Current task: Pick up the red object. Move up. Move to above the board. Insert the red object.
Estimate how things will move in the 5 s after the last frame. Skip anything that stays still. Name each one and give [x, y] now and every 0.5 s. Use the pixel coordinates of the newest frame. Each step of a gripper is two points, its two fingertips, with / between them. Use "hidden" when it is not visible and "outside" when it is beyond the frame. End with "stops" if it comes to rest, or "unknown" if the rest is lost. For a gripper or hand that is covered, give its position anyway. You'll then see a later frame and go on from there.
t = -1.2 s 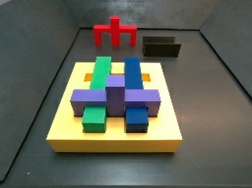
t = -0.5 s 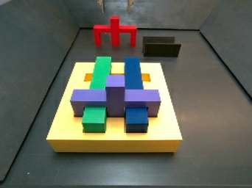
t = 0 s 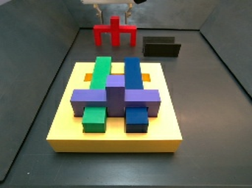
red three-pronged block: [115, 32] [115, 32] [115, 32] [114, 32] [113, 32] [111, 32] [111, 29] [111, 24] hidden hidden hidden
robot gripper: [102, 25]/[126, 25] [102, 25]/[125, 25] [101, 27]/[125, 27] [105, 27]/[121, 27] [107, 27]/[118, 27] [106, 27]/[117, 27] [106, 24]/[117, 24] [106, 19]/[117, 19] outside outside outside

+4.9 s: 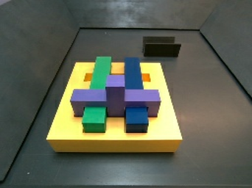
red three-pronged block: hidden hidden [120, 0] [120, 14] [119, 27] [118, 40] [117, 43] [116, 47] [117, 53] [118, 54] [118, 57]
robot gripper: outside outside outside [110, 4]/[131, 4] [109, 19]/[129, 18] [107, 34]/[127, 33] [107, 38]/[126, 37] [106, 42]/[125, 41] [107, 48]/[125, 48] [108, 50]/[127, 49] [108, 52]/[127, 52]

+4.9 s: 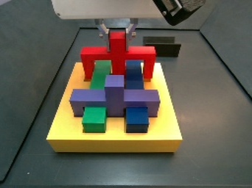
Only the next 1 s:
red three-pronged block: [118, 56] [117, 59] [115, 61]
robot gripper: [109, 51]/[127, 51] [108, 54]/[126, 54] [106, 57]/[124, 57]

